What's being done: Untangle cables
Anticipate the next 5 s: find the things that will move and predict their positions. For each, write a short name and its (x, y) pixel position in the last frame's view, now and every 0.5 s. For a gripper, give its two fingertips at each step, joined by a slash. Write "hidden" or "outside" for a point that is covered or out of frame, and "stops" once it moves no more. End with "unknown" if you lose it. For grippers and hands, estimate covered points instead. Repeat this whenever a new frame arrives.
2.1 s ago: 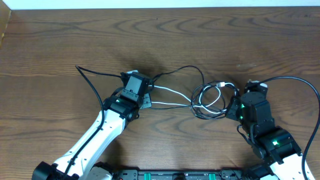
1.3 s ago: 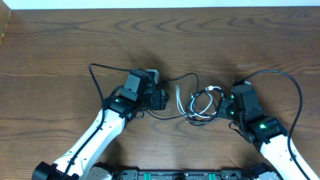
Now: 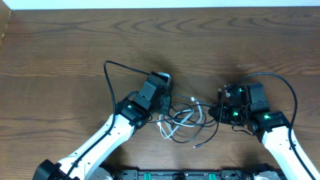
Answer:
white cable: (181, 120) (191, 119) (198, 117) (193, 116) (190, 118) (189, 118) (187, 118) stops
black cable: (188, 118) (190, 114) (189, 109) (185, 106) (186, 105) (186, 105) (184, 103) stops
robot's left gripper: (165, 96)/(166, 96) (157, 88)/(158, 88) (137, 87)/(138, 87) (141, 90)/(142, 89) stops
robot's right gripper: (211, 112)/(212, 112) (231, 118)/(232, 118) (235, 104)/(237, 105) (213, 103)/(223, 104) (206, 107)/(215, 110) (201, 112)/(209, 113) (201, 109)/(206, 111) (203, 112)/(203, 112) (208, 100)/(213, 101) (201, 101)/(208, 101) (200, 105)/(200, 105)

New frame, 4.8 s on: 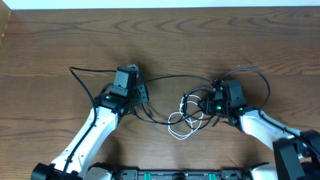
white cable: (187, 118) (188, 114) (203, 109) (212, 108) (215, 111) (218, 111) (218, 109) (215, 107) (213, 105) stops
black cable: (183, 103) (184, 102) (186, 97) (187, 94) stops
robot's left gripper: (142, 90)/(143, 90) (142, 90)/(143, 90) (133, 92)/(152, 88) stops
robot's right gripper: (198, 104)/(204, 104) (199, 97)/(199, 97) (222, 89)/(222, 89) (218, 101)/(218, 101) (235, 124)/(235, 124) (247, 114)/(247, 114) (247, 110)/(247, 110) (243, 85)/(243, 85) (225, 79)/(225, 79) (223, 93)/(223, 93) (222, 99)/(224, 99)

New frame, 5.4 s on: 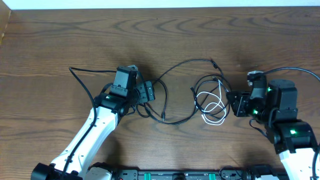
white cable: (213, 105) (213, 105) (213, 105) (211, 106) (212, 102) (221, 92) (226, 89) (226, 92) (225, 89) stops
black cable: (187, 94) (187, 94) (187, 94) (187, 95) (188, 96) (193, 96) (199, 94) stops
robot's right gripper: (227, 94)/(232, 94) (222, 113)/(230, 114) (209, 111)/(216, 112) (209, 109)/(209, 109) (204, 103)/(204, 103) (226, 75)/(226, 75) (249, 46)/(249, 46) (221, 70)/(229, 72) (216, 89)/(236, 94) (221, 100)/(234, 103) (224, 97)/(232, 99)

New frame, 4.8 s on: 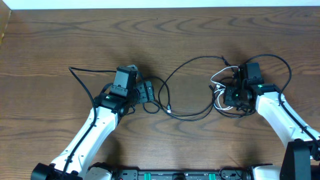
white cable: (224, 88) (224, 88) (224, 89) (224, 89) (222, 88) (231, 74) (250, 62) (281, 62) (243, 57) (245, 56) (254, 57)
black cable: (202, 93) (202, 93) (202, 93) (201, 93) (201, 93) (203, 96) (206, 93) (222, 85) stops
robot's right gripper: (225, 98)/(230, 100) (226, 96)/(233, 97) (226, 102)/(233, 104) (227, 103)/(230, 104) (221, 106)/(221, 106) (235, 58)/(235, 58) (278, 33)/(278, 33) (301, 36)/(301, 36) (260, 34)/(260, 34) (279, 2)/(279, 2) (271, 23)/(271, 23)

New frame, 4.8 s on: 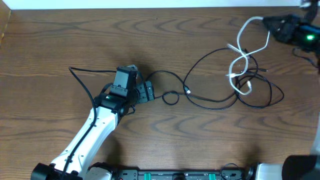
white cable: (246, 56) (269, 60) (291, 64) (310, 68) (314, 71) hidden (319, 85) (319, 85) (319, 86) (319, 86) hidden
robot's right gripper: (264, 21)/(264, 21) (309, 19)/(309, 19) outside outside outside outside outside outside outside outside (295, 24)/outside

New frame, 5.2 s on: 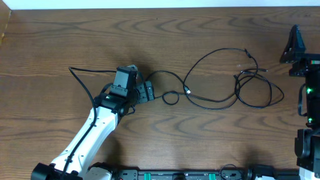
robot's right gripper: (295, 28)/outside (303, 33)/outside (313, 47)/outside outside outside (315, 60)/outside (309, 51)/outside (291, 28)/outside (269, 32)/(297, 39) (242, 58)/(262, 62) (226, 94)/(237, 96)

